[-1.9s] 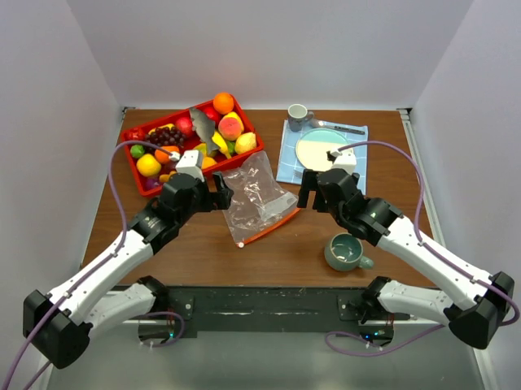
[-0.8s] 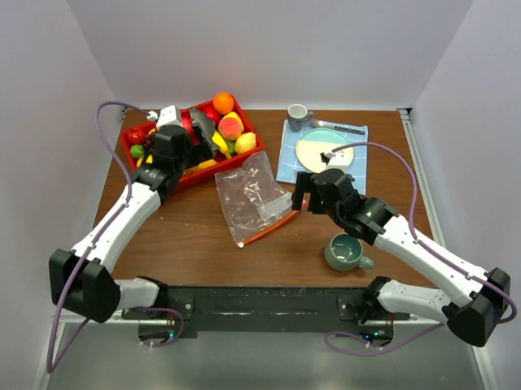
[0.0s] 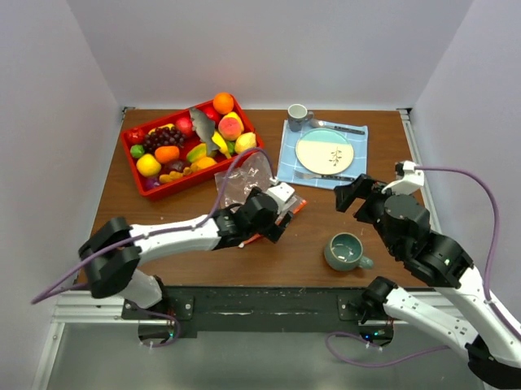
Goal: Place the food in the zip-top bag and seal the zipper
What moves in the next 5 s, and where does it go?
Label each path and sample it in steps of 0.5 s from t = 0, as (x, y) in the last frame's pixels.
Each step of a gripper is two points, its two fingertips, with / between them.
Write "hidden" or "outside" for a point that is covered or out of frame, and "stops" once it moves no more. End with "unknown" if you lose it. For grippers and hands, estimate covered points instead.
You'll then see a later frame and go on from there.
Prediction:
clear zip-top bag with orange zipper: (255, 200) (253, 198) (261, 191) (273, 186) (309, 182) (305, 201) (299, 202) (295, 202) stops
robot's left gripper: (260, 209)/(280, 225) (256, 208)/(273, 223) (267, 200)/(267, 200) (277, 185)/(277, 185) (301, 179)/(301, 179) (278, 202)/(278, 202) (255, 202)/(268, 201) (225, 168)/(241, 164) (179, 165)/(194, 158) (180, 173)/(189, 169) (180, 170)/(189, 167)
robot's right gripper: (335, 187)/(363, 193) (333, 191)/(361, 198) (320, 195)/(345, 199) (288, 200)/(310, 202) (314, 164)/(314, 164) (295, 175)/(295, 175) (285, 176)/(285, 176) (279, 178)/(279, 178) (276, 181)/(276, 181) (275, 185)/(275, 185) (275, 186)/(275, 186)

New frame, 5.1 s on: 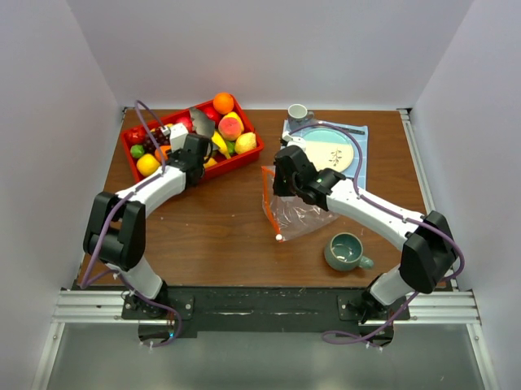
clear zip-top bag with orange zipper: (295, 205) (295, 205) (295, 205) (295, 205) (293, 203) (277, 191) (257, 182) (267, 183) (264, 180) (276, 177) (289, 178)
knobbly golden-orange food piece: hidden hidden hidden hidden (203, 148) (231, 152) (253, 166) (255, 173) (266, 189) (276, 200) (296, 196)
robot's left gripper: (180, 170)/(189, 166) (181, 167)/(190, 163) (183, 167)/(188, 165) (185, 160)/(185, 160) (199, 143)/(199, 143) (229, 151)/(229, 151) (250, 172)/(250, 172) (260, 180)/(260, 180) (266, 183)/(273, 197) (236, 142)/(257, 154) (182, 153)/(203, 143)
robot's right gripper: (275, 186)/(275, 186) (275, 186)/(275, 186) (275, 186)/(275, 186) (275, 186)/(275, 186) (274, 184)/(274, 184) (269, 171)/(269, 171) (266, 163)/(266, 163) (269, 165)/(269, 165) (269, 164)/(269, 164) (295, 156)/(295, 156) (285, 158)/(285, 158)

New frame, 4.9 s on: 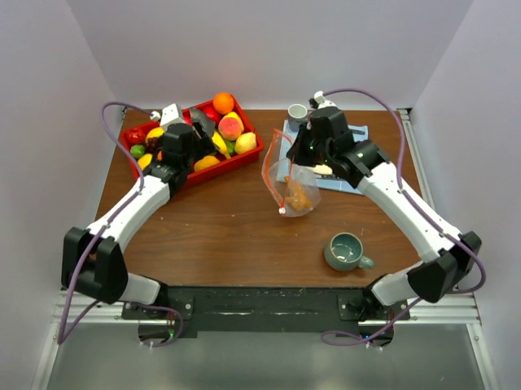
clear zip-top bag with orange zipper: (290, 177) (281, 185) (275, 189) (271, 191) (270, 192) (271, 192) (272, 193) (273, 193) (273, 193) (273, 192) (276, 189)
knobbly golden-orange food piece: (297, 196) (291, 200) (288, 202) stops
orange fruit: (169, 157) hidden hidden hidden hidden hidden hidden hidden (182, 157) (226, 160) (256, 179)
robot's left gripper: (188, 148)/(209, 139) (161, 168)/(180, 152) (166, 176)/(183, 160) (176, 164)/(180, 160) (171, 164)/(181, 155) (161, 171)/(177, 154) (163, 173)/(179, 156) (166, 170)/(180, 156) (167, 163)/(183, 150) (208, 164)/(227, 158) (241, 183)/(258, 180)
robot's right gripper: (288, 154)/(288, 154) (273, 167)/(273, 167) (266, 168)/(266, 168) (260, 171)/(260, 171) (261, 171)/(261, 171) (262, 172)/(262, 172) (263, 172)/(263, 172) (264, 174)/(264, 174) (264, 174)/(264, 174) (263, 172)/(263, 172) (265, 168)/(265, 168)

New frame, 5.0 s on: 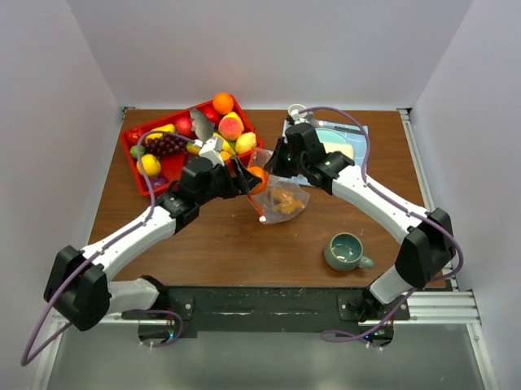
clear zip-top bag with orange zipper: (276, 188) (278, 184) (279, 187) (281, 191) (302, 178) (296, 189) (295, 192) (295, 193) (293, 193) (290, 188) (298, 183)
knobbly golden-orange food piece: (287, 202) (286, 196) (289, 201) (296, 202) (314, 197) (312, 200) (311, 202) (311, 202) (309, 202) (304, 202) (316, 195)
orange fruit: (256, 180) (261, 181) (267, 182) (274, 191) (297, 184) (291, 194) (290, 197) (291, 197) (289, 197) (286, 195) (301, 189)
dark red plum: (194, 163) (194, 163) (194, 163) (194, 163) (194, 163) hidden hidden hidden (234, 164) (267, 175) (286, 180)
robot's left gripper: (242, 183)/(259, 180) (249, 186)/(268, 184) (249, 183)/(270, 181) (242, 172)/(263, 168) (190, 148)/(210, 137) (182, 166)/(204, 157) (184, 168)/(200, 162) (177, 155)/(196, 146) (212, 164)/(231, 159) (262, 179)/(277, 176) (279, 183)/(298, 181)
robot's right gripper: (265, 168)/(265, 168) (268, 161)/(268, 161) (269, 164)/(269, 164) (278, 168)/(278, 168) (307, 152)/(307, 152) (284, 172)/(284, 172) (282, 172)/(282, 172) (282, 172)/(282, 172) (276, 172)/(276, 172) (281, 166)/(281, 166) (285, 160)/(285, 160)

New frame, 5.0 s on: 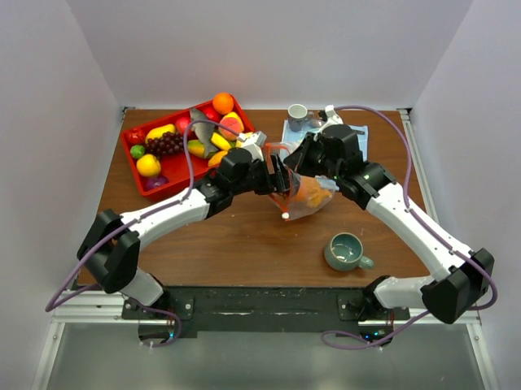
clear zip-top bag with orange zipper: (299, 184) (292, 180) (295, 175) (306, 175) (310, 178) (305, 179) (300, 183) (297, 182) (298, 178) (296, 181) (296, 183)
knobbly golden-orange food piece: (316, 195) hidden (304, 181) (313, 185) (320, 191) (320, 194) (319, 195) (315, 193) (313, 191) (311, 197) (311, 200)
orange fruit: (302, 188) (284, 193) (288, 182) (298, 181) (303, 184) (299, 186) (294, 189) (291, 187) (288, 184) (287, 188) (286, 191)
dark red plum: (285, 179) (299, 194) (301, 192) (312, 193) (317, 196) (312, 197) (303, 199) (299, 198) (299, 195) (300, 201) (302, 204)
pink peach: (230, 128) (230, 128) (230, 128) (231, 128) hidden hidden (240, 154) (272, 169) (286, 169) (290, 173) (293, 176)
robot's left gripper: (280, 184)/(297, 182) (275, 178)/(294, 177) (247, 158)/(263, 156) (214, 119)/(240, 114) (215, 128)/(239, 126) (218, 131)/(235, 130) (218, 140)/(236, 138) (264, 168)/(277, 167) (281, 167)/(299, 164) (270, 160)/(282, 160) (266, 160)/(269, 161)
robot's right gripper: (285, 160)/(285, 160) (290, 163)/(290, 163) (296, 154)/(296, 154) (319, 151)/(319, 151) (315, 156)/(315, 156) (310, 155)/(310, 155) (286, 162)/(286, 162) (286, 156)/(286, 156) (295, 155)/(295, 155) (299, 158)/(299, 158) (299, 160)/(299, 160)

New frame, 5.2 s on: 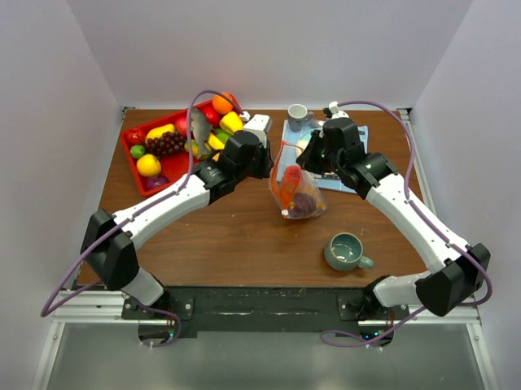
clear zip-top bag with orange zipper: (296, 184) (296, 184) (296, 182) (295, 174) (299, 170) (308, 175) (314, 183) (301, 186) (298, 184) stops
knobbly golden-orange food piece: (312, 201) (312, 201) (310, 199) (305, 193) hidden hidden (331, 209) (320, 209) (316, 210) stops
orange fruit: (287, 191) (287, 191) (287, 189) (289, 179) (290, 176) (300, 179) (309, 187) (294, 189) (292, 187) stops
dark red plum: (303, 204) (303, 204) (301, 203) (301, 198) (308, 192) (314, 192) (321, 205) (309, 205) (305, 204) stops
pink peach: (293, 176) (293, 176) (294, 176) (303, 173) (308, 171) (315, 173) (328, 182) (314, 178) stops
robot's left gripper: (269, 162)/(272, 163) (275, 161)/(278, 162) (281, 158)/(281, 158) (264, 138)/(264, 138) (285, 142)/(285, 142) (296, 159)/(296, 159) (257, 141)/(278, 142) (231, 131)/(254, 135) (232, 139)/(251, 144) (232, 142)/(249, 146) (231, 143)/(247, 146)
robot's right gripper: (299, 160)/(299, 160) (298, 160)/(298, 160) (297, 160)/(297, 160) (301, 161)/(301, 161) (305, 145)/(305, 145) (329, 147)/(329, 147) (303, 160)/(303, 160) (296, 155)/(296, 155) stops

